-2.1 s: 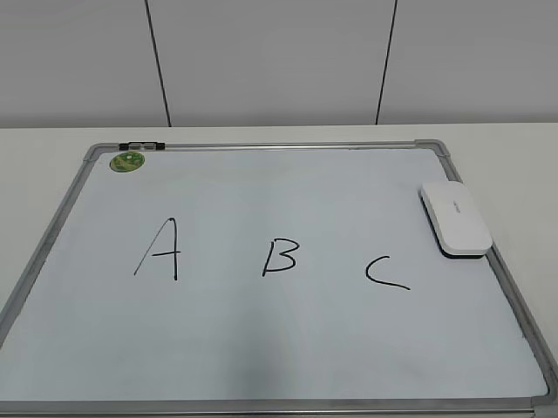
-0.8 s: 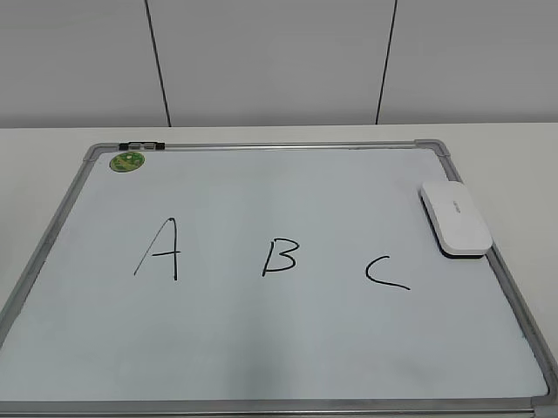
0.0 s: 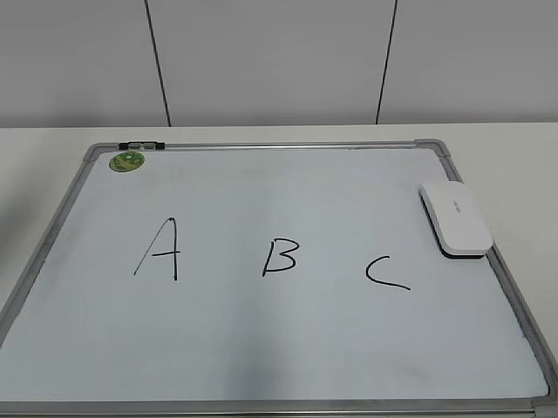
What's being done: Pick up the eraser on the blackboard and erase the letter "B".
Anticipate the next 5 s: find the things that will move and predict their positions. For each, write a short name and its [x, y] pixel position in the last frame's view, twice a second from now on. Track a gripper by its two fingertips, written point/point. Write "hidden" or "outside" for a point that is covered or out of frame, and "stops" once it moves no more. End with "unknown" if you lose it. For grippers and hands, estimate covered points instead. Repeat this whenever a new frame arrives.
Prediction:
robot's left gripper: outside outside/[20, 127] [30, 166]/[51, 166] [59, 194]/[78, 194] [70, 213]/[88, 213] [76, 225]/[94, 226] [86, 226]/[88, 226] stops
robot's right gripper: outside outside outside outside outside outside outside [250, 56]/outside outside outside [509, 244]/outside

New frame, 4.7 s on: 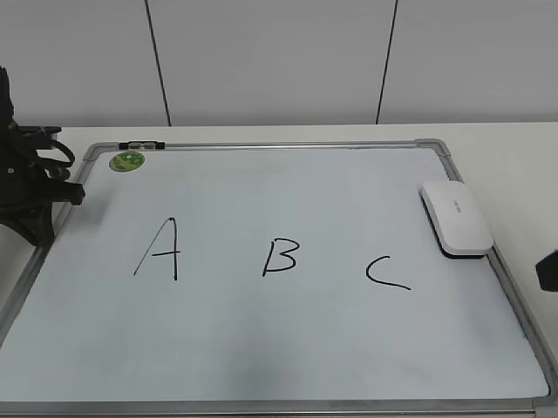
white board eraser: [455, 219] [455, 219] [455, 219] [455, 219] [455, 219] [455, 219] [455, 219] [455, 219] [455, 219] [428, 218] [382, 218]
robot's right gripper: [550, 283]/outside [478, 232]/[530, 225] [440, 204]/[488, 198] [445, 199]/[492, 197] [439, 207]/[490, 211] [436, 207]/[485, 210] [425, 225]/[472, 225] [431, 225]/[472, 224] [433, 225]/[471, 224] [425, 219]/[463, 219] [362, 218]/[399, 213]

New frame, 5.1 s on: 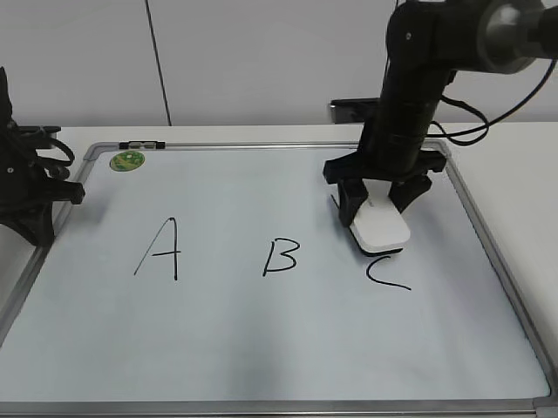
white board eraser: [371, 218] [329, 223] [315, 232] [290, 245] [257, 266] [244, 276] [245, 275] [257, 267] [277, 255] [323, 226] [394, 181]
robot's right gripper: [347, 224]/[384, 217] [306, 229]/[342, 221] [292, 242]/[327, 235] [271, 254]/[307, 244] [230, 279]/[268, 266] [220, 289]/[258, 273] [226, 285]/[264, 269] [238, 278]/[275, 262] [261, 264]/[297, 250] [289, 244]/[325, 233] [361, 160]/[399, 152]

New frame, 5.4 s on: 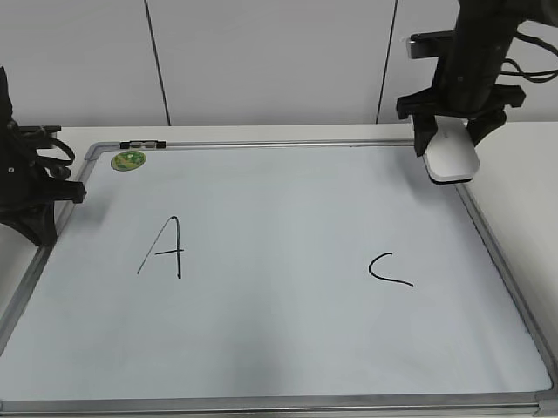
white board eraser: [446, 148] [462, 206] [463, 213] stops
robot's left gripper: [84, 226]/[86, 226] [84, 226]/[86, 226] [84, 226]/[86, 226] [84, 226]/[86, 226] [84, 226]/[86, 226] [76, 218]/[89, 218] [25, 169]/[77, 169] outside/[32, 94] outside outside outside
robot's right gripper: [424, 151]/[463, 145] [442, 219]/[481, 216] [442, 218]/[481, 215] [441, 218]/[480, 215] [439, 225]/[479, 221] [430, 189]/[479, 186] [443, 150]/[490, 149] [482, 121]/[532, 122] [507, 134]/outside outside outside

